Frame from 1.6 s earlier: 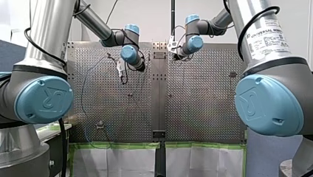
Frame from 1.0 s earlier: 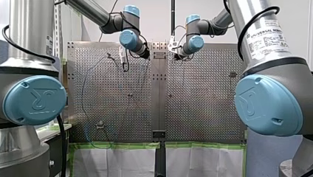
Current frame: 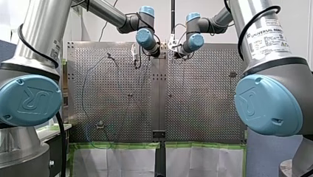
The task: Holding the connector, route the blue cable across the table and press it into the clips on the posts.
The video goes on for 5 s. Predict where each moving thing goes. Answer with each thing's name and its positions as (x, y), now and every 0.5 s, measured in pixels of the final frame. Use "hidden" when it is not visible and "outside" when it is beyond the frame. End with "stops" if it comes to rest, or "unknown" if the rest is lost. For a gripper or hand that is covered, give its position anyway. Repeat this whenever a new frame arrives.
blue cable with connector: (123, 92) (123, 92) (123, 92) (123, 92) (123, 92) (124, 92) (126, 92) (128, 92) (130, 93) (132, 93) (134, 92)
robot's left gripper: (157, 52) (158, 52) (160, 57) (159, 59) (159, 60) (159, 65) (160, 72) (160, 85) (159, 96) (162, 100) (164, 98)
robot's right gripper: (176, 55) (176, 55) (176, 55) (176, 55) (176, 55) (176, 62) (179, 73) (181, 83) (183, 89) (185, 94) (187, 94)

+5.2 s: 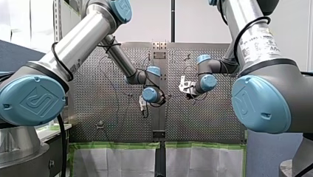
robot's left gripper: (164, 99) (161, 94) (161, 97) (161, 99) (164, 97) (173, 94) (181, 90) (181, 96) (183, 97) (182, 92) (183, 97)
robot's right gripper: (188, 95) (192, 94) (195, 93) (197, 94) (197, 93) (200, 93) stops

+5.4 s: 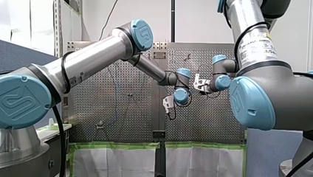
blue cable with connector: (138, 91) (138, 90) (138, 89) (140, 87) (140, 85) stops
robot's left gripper: (184, 100) (183, 97) (181, 87) (184, 75) (183, 61) (182, 59) (184, 62) (182, 64) (184, 67) (181, 69) (186, 61)
robot's right gripper: (201, 91) (200, 90) (200, 78) (199, 66) (199, 53) (199, 53) (200, 51) (202, 56) stops

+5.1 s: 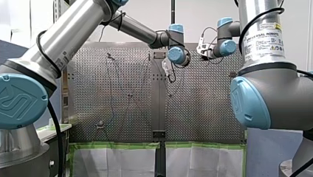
robot's left gripper: (186, 60) (178, 51) (174, 41) (171, 43) (175, 67) (173, 89) (166, 112) (154, 119) (140, 127) stops

